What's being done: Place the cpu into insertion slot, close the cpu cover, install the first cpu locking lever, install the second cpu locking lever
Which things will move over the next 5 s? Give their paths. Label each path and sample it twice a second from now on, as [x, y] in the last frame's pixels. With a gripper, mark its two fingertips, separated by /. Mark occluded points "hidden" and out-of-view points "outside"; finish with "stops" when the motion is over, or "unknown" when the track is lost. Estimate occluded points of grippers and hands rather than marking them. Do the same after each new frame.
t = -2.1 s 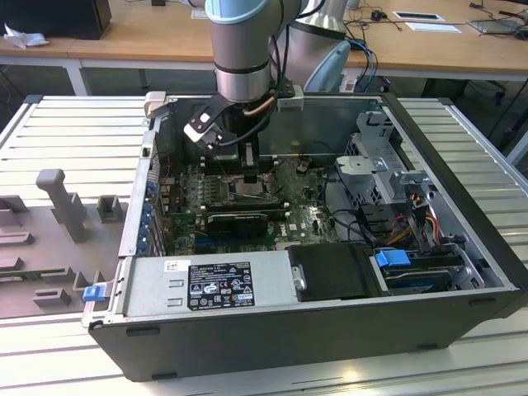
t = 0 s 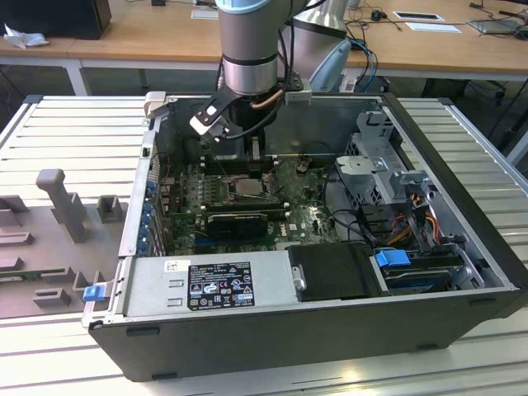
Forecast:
gripper: [256, 178]/[256, 178] [256, 176]/[256, 175] [256, 172]/[256, 172] [257, 171]/[257, 171] [260, 169]/[260, 169] [264, 166]/[264, 166] [267, 166]/[267, 165] [271, 165]/[271, 165] [277, 165]/[277, 165] [284, 165]/[284, 165] [289, 165]/[289, 165]

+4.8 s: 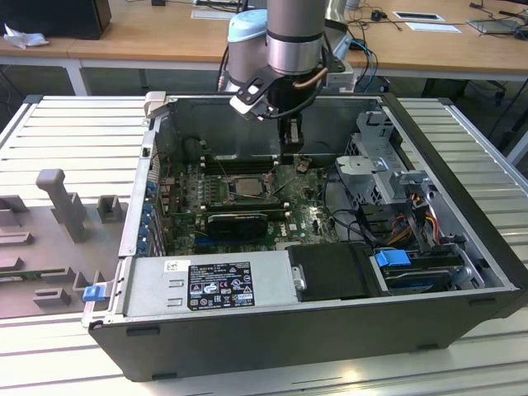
metal CPU socket cover: [281, 176] [281, 176] [281, 176] [281, 176] [281, 176] [280, 175] [278, 174] [277, 174] [274, 173] [269, 172] [256, 180]
gripper: [287, 165]/[287, 165] [292, 165]/[292, 165] [299, 165]/[299, 165] [304, 165]/[304, 165] [304, 168]/[303, 168] [302, 170]/[301, 170] [297, 171]/[297, 170] [292, 171]/[292, 171] [288, 172]/[288, 172] [282, 172]/[282, 172] [274, 173]/[274, 173]

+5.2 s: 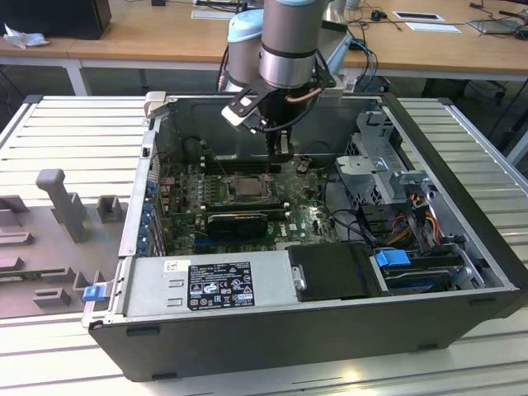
gripper: [273, 174]/[273, 173] [270, 178]/[270, 177] [261, 179]/[261, 179] [253, 180]/[253, 179] [251, 180]/[251, 179] [251, 180]/[251, 179] [251, 179]/[251, 179] [251, 176]/[251, 176] [251, 171]/[251, 171] [252, 163]/[252, 163] [252, 163]/[252, 163]

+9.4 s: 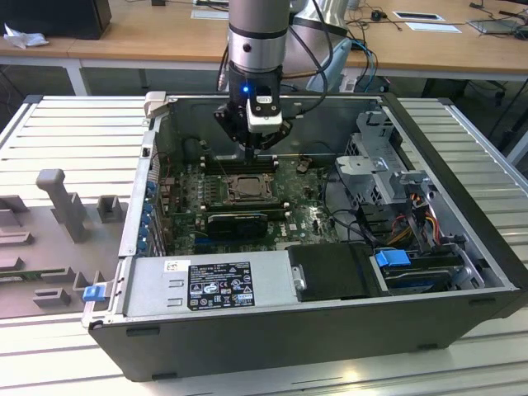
gripper: [251, 164]/[251, 164] [251, 164]/[251, 164] [251, 164]/[251, 164] [251, 164]/[251, 164] [251, 164]/[251, 164] [245, 164]/[245, 164] [239, 164]/[239, 164] [230, 165]/[230, 165] [215, 165]/[215, 165] [207, 165]/[206, 165] [206, 161]/[206, 161]

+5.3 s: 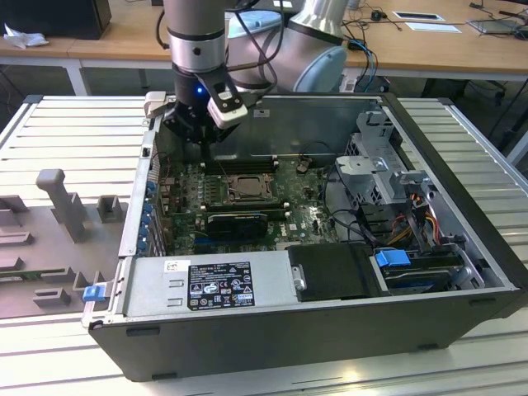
thin metal locking lever: [219, 165] [222, 164] [226, 164] [233, 166] [240, 167] [244, 168] stops
gripper: [206, 159]/[206, 159] [207, 156]/[206, 156] [216, 156]/[216, 156] [231, 156]/[231, 156] [232, 156]/[232, 156] [232, 157]/[232, 157] [232, 158]/[232, 158] [232, 158]/[232, 158] [235, 161]/[235, 161] stops

